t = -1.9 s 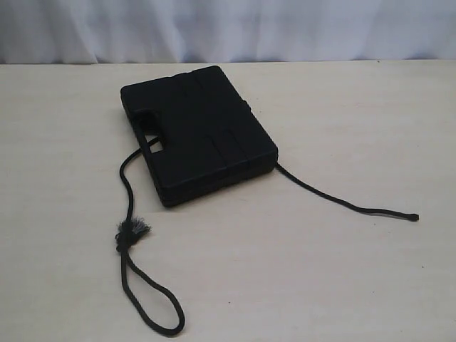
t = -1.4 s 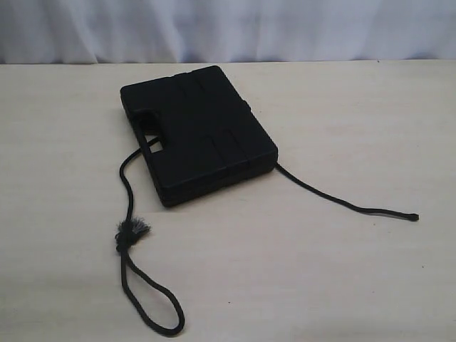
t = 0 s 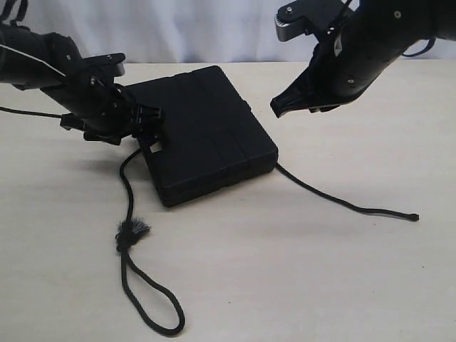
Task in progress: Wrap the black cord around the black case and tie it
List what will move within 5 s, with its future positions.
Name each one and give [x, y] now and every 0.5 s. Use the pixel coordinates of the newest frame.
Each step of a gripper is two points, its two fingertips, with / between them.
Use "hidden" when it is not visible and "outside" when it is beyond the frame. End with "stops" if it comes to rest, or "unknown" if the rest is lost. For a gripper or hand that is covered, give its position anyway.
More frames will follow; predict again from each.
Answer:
black plastic case: [199, 135] [199, 138] [199, 148] [195, 148] [195, 148] [199, 147] [213, 145] [215, 145] [216, 145] [220, 140] [223, 137]
robot's left gripper: [122, 142]/[155, 140] [139, 142]/[153, 139] [142, 142]/[153, 139] [140, 121]/[152, 119] [141, 122]/[153, 119] [145, 124]/[156, 120] [157, 122]/[168, 116] [158, 121]/[169, 115] [158, 121]/[169, 115] [161, 117]/[171, 110] [163, 114]/[174, 110]
robot's right gripper: [311, 105]/[315, 104] [296, 124]/[299, 122] [227, 180]/[233, 171] [184, 222]/[204, 167] [154, 242]/[168, 191] [253, 184]/[254, 180] [221, 224]/[226, 213] [185, 234]/[218, 176] [186, 224]/[215, 174] [212, 195]/[234, 161] [211, 195]/[234, 161]

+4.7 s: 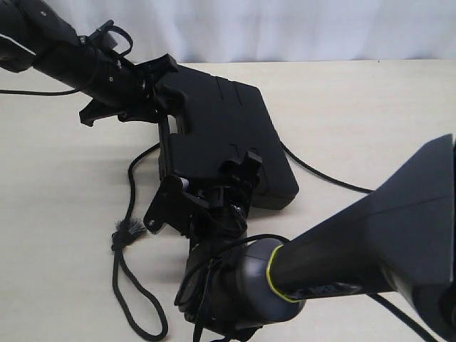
black plastic case: [223, 138] [223, 136] [230, 133] [258, 125] stops
black cord with loop: [197, 209] [197, 209] [197, 207] [192, 203] [192, 203] [192, 203] [192, 184] [192, 135] [203, 136] [211, 132] [221, 128]
robot's left gripper: [160, 117]/[172, 110] [160, 113]/[175, 114] [87, 99]/[104, 117] [81, 150]/[82, 162] [102, 213]/[97, 220] [137, 222]/[130, 238] [140, 231]/[110, 253] [100, 145]/[100, 150] [128, 160]/[129, 163] [172, 154]/[173, 157] [196, 131]/[198, 134]
robot's right gripper: [212, 195]/[233, 161] [211, 194]/[234, 161] [224, 191]/[251, 160] [253, 180]/[287, 153] [257, 178]/[290, 149] [260, 177]/[292, 149] stops

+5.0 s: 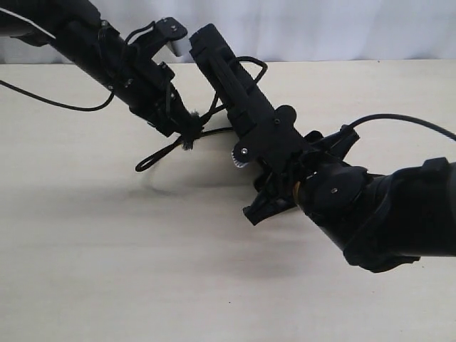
black plastic case: [260, 124] [247, 125] [246, 125] [246, 125] [246, 125] [246, 125] [246, 126] [245, 129] [237, 169] stops
black cord with loop: [221, 128] [232, 125] [232, 125] [236, 127] [239, 129] [239, 129] [239, 129] [240, 128] [264, 128] stops
robot's left gripper: [196, 131]/[198, 134] [202, 117]/[204, 119] [202, 116]/[204, 119] [202, 116]/[204, 119] [202, 117]/[204, 119] [202, 117]/[204, 119] [202, 118]/[203, 120] [196, 117]/[202, 127] [181, 75]/[190, 100] [221, 104]/[231, 131] [239, 102]/[251, 124]
robot's right gripper: [262, 177]/[294, 150] [241, 191]/[288, 156] [233, 149]/[296, 114] [289, 50]/[322, 44] [254, 78]/[277, 81] [229, 65]/[250, 74] [232, 81]/[250, 87] [244, 68]/[247, 69] [250, 42]/[253, 43] stops

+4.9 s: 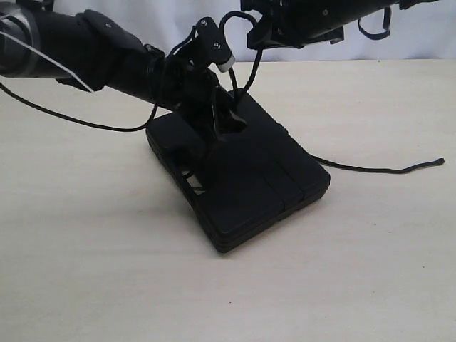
black cord with loop: [264, 127] [265, 128] [269, 133] [273, 139] [273, 140] [268, 129] [250, 118] [239, 120] [228, 118] [227, 123] [226, 123]
robot's left gripper: [234, 104]/[246, 129] [249, 119]/[252, 125] [243, 153]/[244, 160] [244, 157]/[244, 164] [245, 157]/[244, 165] [247, 152]/[247, 159] [240, 133]/[239, 140] [228, 137]/[227, 143] [220, 138]/[220, 144] [233, 147]/[233, 153] [237, 133]/[236, 153]
robot's right gripper: [249, 42]/[252, 43] [243, 42]/[266, 48] [358, 83]/[394, 84] [417, 155]/[446, 164] [397, 166]/[420, 179] [371, 101]/[374, 100] [350, 83]/[353, 81] [297, 94]/[299, 91] [242, 87]/[243, 84] [235, 86]/[237, 83] [231, 78]/[232, 75]

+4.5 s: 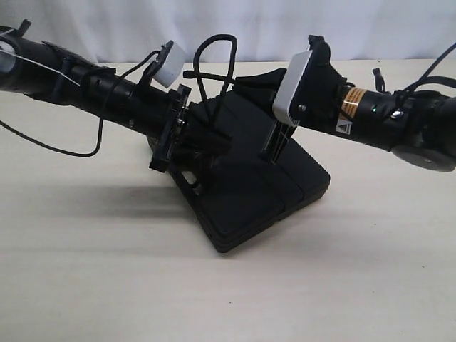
black cord with loop: [227, 123] [226, 123] [225, 124] [227, 127] [228, 128] [229, 127] [231, 127] [240, 131] [250, 138] [252, 142] [255, 146]
robot's left gripper: [233, 147]/[233, 153] [237, 133]/[236, 153] [219, 107]/[220, 135] [182, 79]/[188, 98] [181, 55]/[186, 64] [197, 54]/[202, 63] [215, 55]/[216, 56] stops
robot's right gripper: [235, 86]/[237, 83] [231, 78]/[232, 75] [231, 78]/[232, 75] [231, 78]/[232, 75] [231, 77]/[233, 74] [233, 75]/[235, 72] [235, 77]/[237, 74] [258, 107]/[283, 70] [252, 58]/[271, 29] [215, 95]/[231, 64] [225, 59]/[227, 56]

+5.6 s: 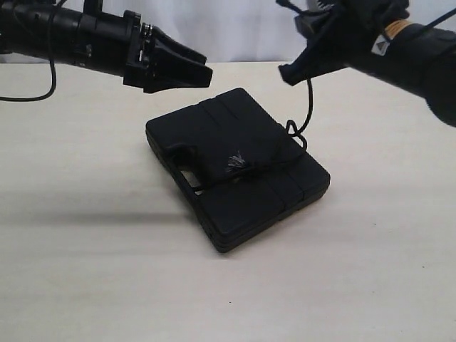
black plastic case: [237, 169] [237, 169] [237, 169] [238, 168] [240, 166] [168, 172] [132, 189] stops
black cord with loop: [274, 143] [292, 138] [294, 145] [295, 147] [296, 147] [253, 145] [232, 156] [234, 160] stops
robot's left gripper: [208, 67]/[215, 81] [163, 176]/[177, 181] [160, 170]/[178, 166] [161, 174]/[179, 167] [174, 170]/[191, 166] [105, 149]/[114, 148] [79, 156]/[87, 154] [77, 147]/[77, 147] [98, 148]/[98, 148] [81, 158]/[101, 161] [82, 165]/[94, 167]
robot's right gripper: [303, 24]/[306, 22] [395, 31]/[398, 30] [387, 57]/[390, 56] [387, 58]/[390, 57] [387, 64]/[389, 63] [441, 85]/[445, 86] [443, 148]/outside [386, 108]/[411, 103] [279, 142]/[293, 126] [276, 154]/[289, 137] [271, 172]/[278, 152]

